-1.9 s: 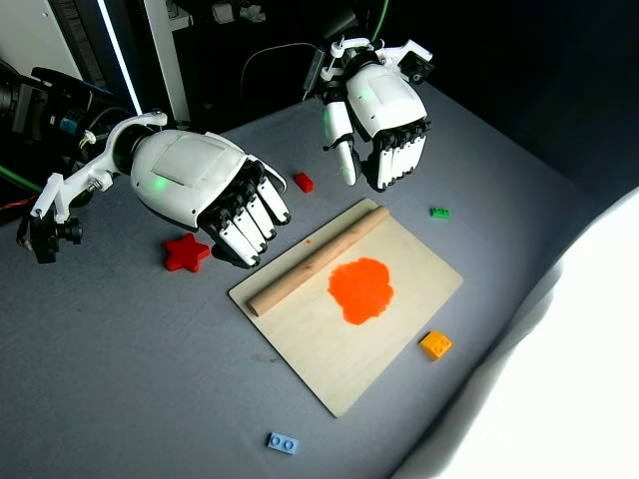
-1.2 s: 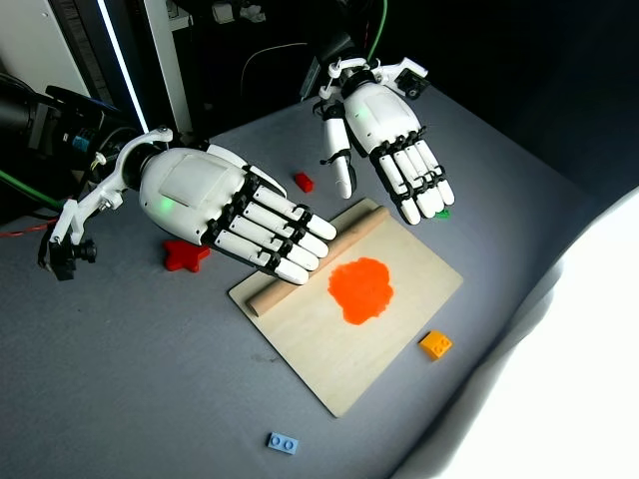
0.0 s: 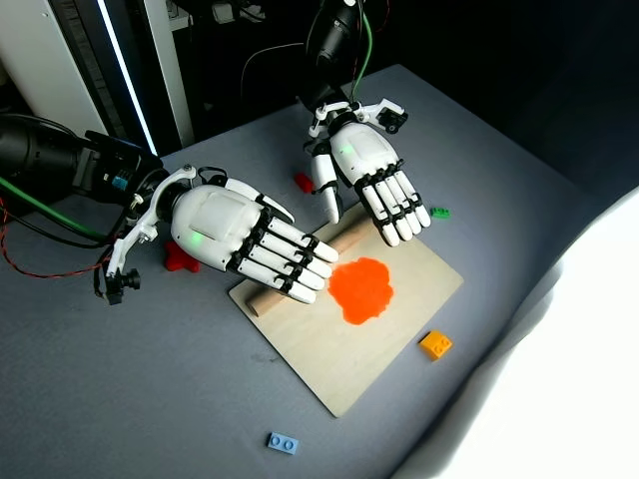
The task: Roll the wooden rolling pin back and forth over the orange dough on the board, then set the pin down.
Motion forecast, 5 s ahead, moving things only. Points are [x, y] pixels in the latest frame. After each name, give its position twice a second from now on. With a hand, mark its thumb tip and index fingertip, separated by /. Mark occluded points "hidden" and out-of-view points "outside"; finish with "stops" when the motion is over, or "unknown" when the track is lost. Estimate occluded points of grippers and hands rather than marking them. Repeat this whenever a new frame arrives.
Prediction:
wooden rolling pin: [319, 260] [319, 260] [319, 260] [320, 261] [323, 264] [325, 266] [329, 268] [332, 272] [337, 277] [342, 282] [347, 287]
left robot hand: [293, 222]/[336, 257] [298, 231]/[341, 267] [303, 240]/[345, 277] [308, 248]/[349, 286] [312, 253]/[352, 292] [316, 257]/[356, 297] [319, 260]/[358, 302] [323, 264]/[361, 307] [326, 272]/[364, 317] [330, 278]/[368, 325] [333, 284]/[371, 332]
right robot hand: [334, 222]/[394, 244] [332, 227]/[390, 250] [329, 232]/[387, 256] [328, 237]/[384, 261] [330, 241]/[386, 264] [332, 244]/[388, 268] [332, 247]/[388, 272] [336, 252]/[393, 277] [338, 258]/[395, 283] [343, 263]/[400, 289] [347, 268]/[405, 294]

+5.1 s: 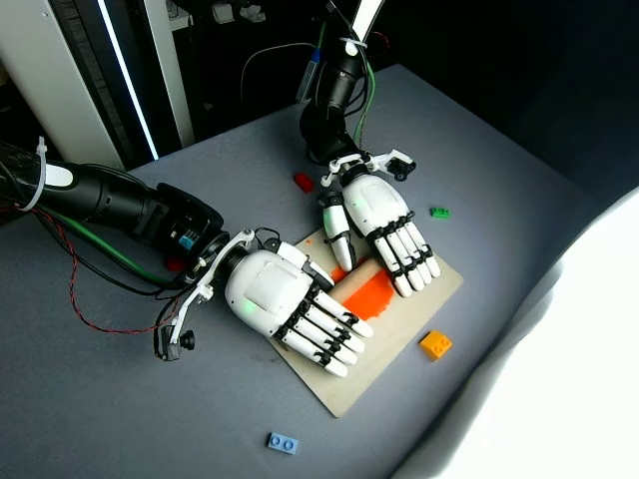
wooden rolling pin: [348, 288] [354, 294] [359, 298] [364, 302] [370, 308] [375, 313] [380, 316] [384, 318] stops
left robot hand: [333, 285]/[371, 333] [338, 291]/[376, 340] [341, 296]/[379, 347] [345, 301]/[384, 355] [348, 310]/[386, 365] [351, 315]/[390, 371] [356, 320]/[396, 377] [359, 322]/[397, 380] [361, 323]/[394, 379] stops
right robot hand: [347, 269]/[406, 295] [354, 276]/[415, 302] [357, 281]/[418, 307] [360, 286]/[422, 314] [364, 290]/[427, 318] [367, 294]/[431, 322] [371, 297]/[436, 324] [372, 301]/[435, 330] [373, 303]/[432, 334] [375, 303]/[431, 333] [370, 299]/[426, 332]

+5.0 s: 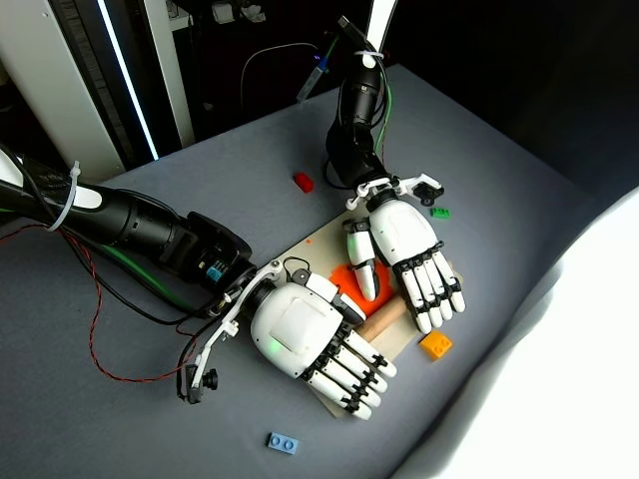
wooden rolling pin: [386, 316] [381, 312] [373, 306] [366, 302] [359, 299] [352, 295] [344, 292] [336, 287] [327, 282] [323, 280] [321, 278]
left robot hand: [364, 319]/[394, 374] [357, 313]/[388, 365] [351, 309]/[380, 361] [344, 307]/[373, 360] [335, 305]/[363, 358] [329, 301]/[354, 352] [323, 296]/[348, 345] [319, 288]/[343, 337] [315, 279]/[338, 329] [312, 276]/[336, 325] [309, 274]/[332, 323]
right robot hand: [370, 299]/[426, 332] [368, 294]/[424, 327] [365, 285]/[417, 319] [362, 278]/[413, 312] [358, 275]/[406, 310] [354, 269]/[402, 305] [348, 259]/[394, 297] [339, 254]/[385, 291] [334, 244]/[379, 280] [333, 241]/[378, 275] [329, 236]/[372, 270]

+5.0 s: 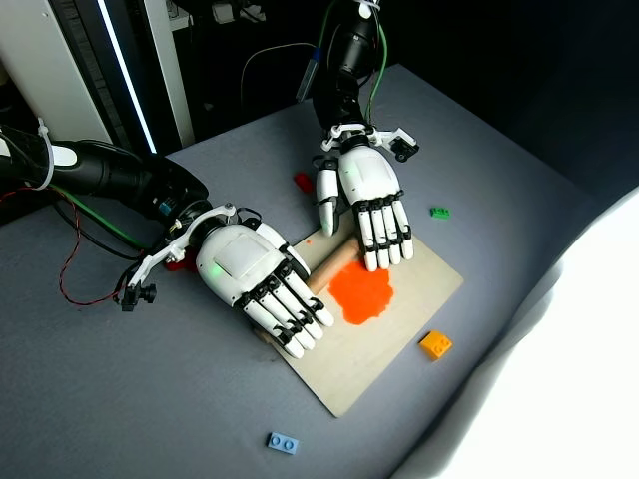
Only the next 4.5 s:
wooden rolling pin: [321, 278] [318, 277] [315, 275] [312, 273] [312, 272] [312, 272] [312, 272] [305, 269] [301, 260] [299, 260]
left robot hand: [309, 274]/[332, 323] [306, 273]/[329, 322] [303, 271]/[326, 320] [300, 269]/[322, 318] [299, 268]/[321, 316] [300, 269]/[323, 318] [307, 273]/[330, 325] [313, 279]/[338, 336] [310, 308]/[335, 376] [300, 333]/[301, 403]
right robot hand: [329, 236]/[372, 270] [325, 231]/[368, 267] [321, 227]/[364, 263] [321, 227]/[364, 262] [322, 227]/[366, 263] [331, 230]/[376, 267] [347, 229]/[396, 270] [365, 223]/[415, 272] [372, 201]/[425, 252] [359, 189]/[407, 242]

